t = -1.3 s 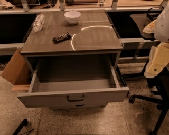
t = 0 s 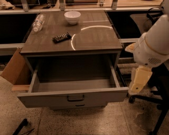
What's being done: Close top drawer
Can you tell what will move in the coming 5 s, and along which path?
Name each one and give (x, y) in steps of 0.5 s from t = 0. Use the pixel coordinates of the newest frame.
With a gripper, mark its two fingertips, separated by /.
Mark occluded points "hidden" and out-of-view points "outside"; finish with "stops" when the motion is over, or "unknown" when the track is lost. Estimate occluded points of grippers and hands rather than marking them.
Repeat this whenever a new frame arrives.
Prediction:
gray drawer with black handle: (74, 79) (74, 79) (74, 79) (74, 79) (74, 79) (74, 79) (74, 79) (74, 79) (74, 75) (74, 71) (74, 69)
robot gripper with yellow fingers: (126, 49)/(131, 93) (120, 58)/(127, 98) (115, 67)/(123, 102) (111, 77)/(117, 103) (110, 90)/(111, 97) (109, 95)/(110, 99) (107, 98)/(109, 101) (106, 98)/(107, 100) (104, 92)/(105, 95) (103, 88)/(103, 90) (103, 85)/(104, 88)

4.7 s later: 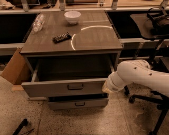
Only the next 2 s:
gray drawer with black handle: (74, 71) (74, 68) (74, 65) (74, 62) (74, 58)
robot gripper with yellow fingers: (103, 88)/(103, 90) (104, 84)/(104, 86) (104, 80)/(104, 82) (103, 75)/(103, 78) (101, 70)/(101, 72)

